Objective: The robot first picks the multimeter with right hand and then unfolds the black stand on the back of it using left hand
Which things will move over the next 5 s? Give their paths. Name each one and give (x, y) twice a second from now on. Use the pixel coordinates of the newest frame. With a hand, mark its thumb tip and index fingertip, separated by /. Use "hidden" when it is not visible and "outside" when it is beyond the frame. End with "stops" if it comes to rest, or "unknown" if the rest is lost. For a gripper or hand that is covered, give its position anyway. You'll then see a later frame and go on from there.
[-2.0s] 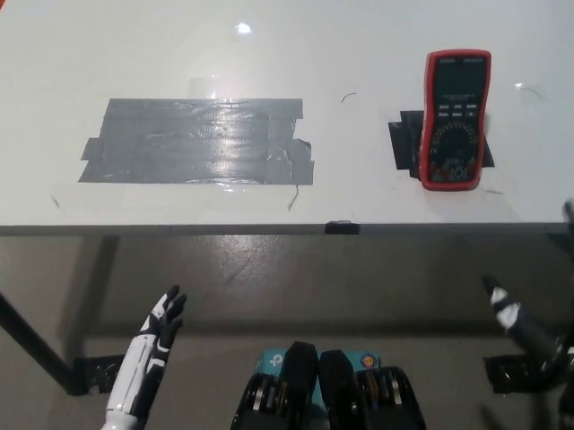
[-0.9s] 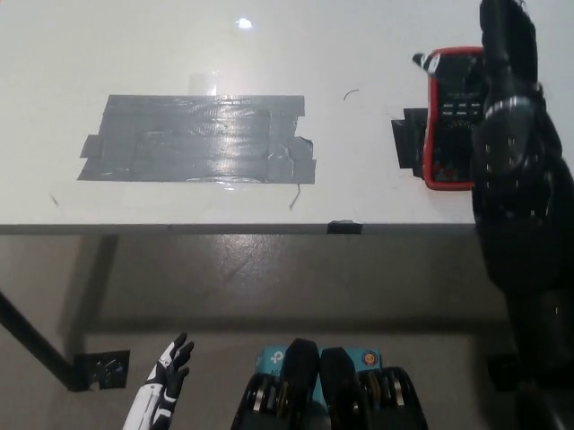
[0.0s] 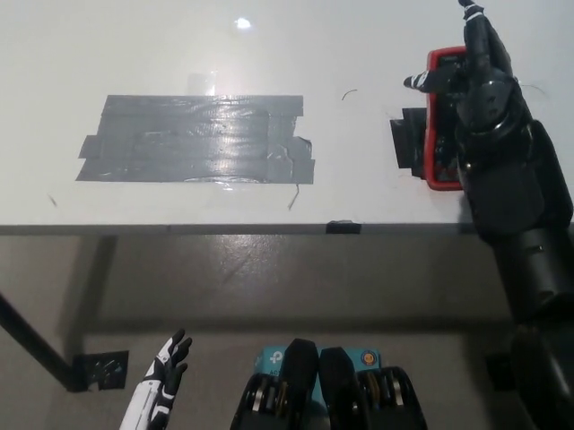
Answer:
red multimeter: (457, 118) (460, 117) (460, 117) (460, 117) (460, 117) (458, 116) (461, 117) (461, 109) (448, 100) (432, 117) (415, 129)
left robot hand: (185, 364)/(182, 330) (180, 361)/(176, 327) (177, 358)/(173, 324) (176, 356)/(173, 322) (176, 354)/(173, 320) (177, 350)/(174, 316) (177, 345)/(174, 311) (176, 341)/(174, 307) (177, 319)/(173, 286) (156, 244)/(162, 174) (143, 123)/(152, 39)
right robot hand: (404, 82)/(460, 0) (400, 76)/(458, 0) (405, 74)/(465, 0) (418, 53)/(483, 0) (421, 75)/(481, 9) (413, 99)/(470, 21) (418, 82)/(469, 32) (440, 49)/(489, 36) (463, 33)/(513, 43) (472, 55)/(500, 76) (465, 68)/(465, 88)

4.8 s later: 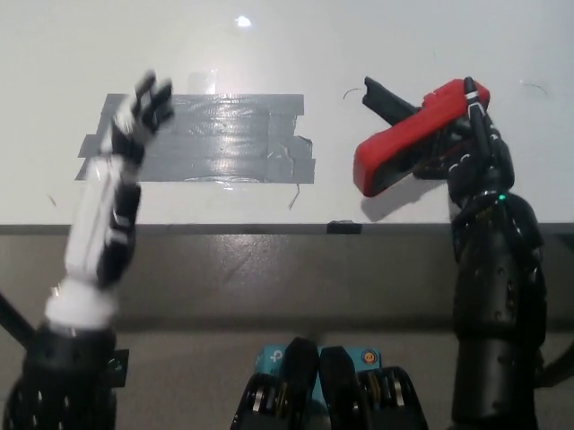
red multimeter: (422, 135) (407, 123) (387, 152) (390, 161) (399, 163) (405, 155) (413, 150) (421, 149) (424, 148) (434, 142) (458, 115)
left robot hand: (132, 184)/(151, 73) (156, 54)/(154, 0) (240, 47)/(231, 0) (298, 51)/(289, 0) (333, 99)/(338, 0) (345, 166)/(371, 0) (337, 143)/(352, 0) (316, 121)/(322, 0) (341, 155)/(352, 2) (356, 197)/(371, 29) (362, 235)/(379, 63)
right robot hand: (468, 79)/(480, 94) (462, 56)/(448, 81) (444, 79)/(422, 76) (457, 70)/(398, 43) (467, 65)/(397, 31) (474, 58)/(405, 26) (486, 51)/(415, 17) (498, 47)/(423, 7) (503, 45)/(426, 4) (513, 38)/(434, 2) (544, 11)/(460, 0)

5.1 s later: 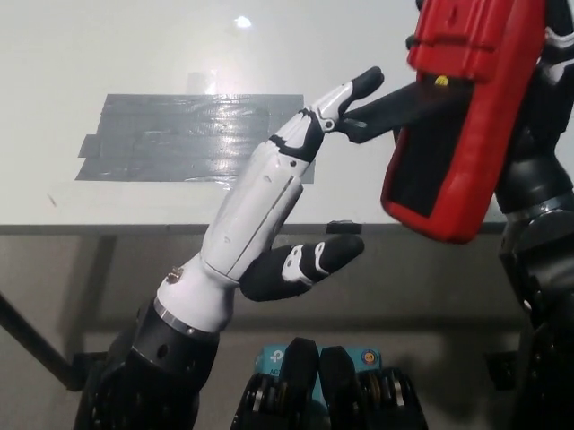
red multimeter: (465, 104) (478, 64) (480, 49) (480, 79) (462, 95) (458, 92) (467, 93) (487, 72) (489, 51) (507, 45) (503, 60)
left robot hand: (362, 242)/(380, 70) (362, 248)/(377, 69) (361, 245)/(375, 81) (252, 168)/(261, 23) (363, 246)/(383, 33) (435, 285)/(449, 62) (440, 295)/(445, 79) (462, 318)/(453, 90) (432, 294)/(416, 41) (268, 323)/(241, 15) (210, 335)/(201, 75)
right robot hand: (556, 0)/(471, 0) (572, 0)/(502, 0) (572, 0)/(507, 0) (572, 0)/(497, 0) (561, 0)/(473, 0) (550, 0)/(466, 0) (568, 0)/(481, 0) (572, 0)/(513, 0) (572, 0)/(527, 0) (563, 0)/(548, 0) (519, 8)/(542, 6)

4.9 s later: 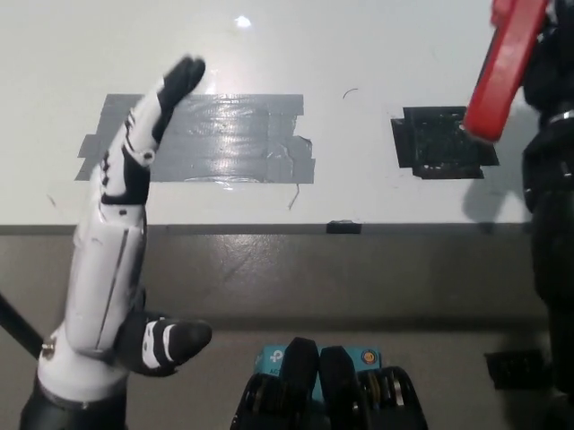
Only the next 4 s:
red multimeter: (509, 51) (477, 94) (452, 125) (448, 111) (433, 124) (431, 126) (431, 126) (424, 126) (430, 127)
left robot hand: (211, 332)/(202, 61) (206, 345)/(198, 130) (201, 358)/(194, 187) (193, 378)/(188, 197) (188, 389)/(183, 200) (192, 376)/(187, 194) (206, 326)/(201, 179) (196, 260)/(188, 189) (182, 279)/(178, 221)
right robot hand: (532, 0)/(552, 0) (468, 39)/(503, 28) (414, 71)/(462, 45) (399, 70)/(450, 11) (389, 67)/(444, 0) (377, 66)/(446, 0) (381, 180)/(426, 80) (427, 232)/(504, 127) (411, 271)/(476, 183)

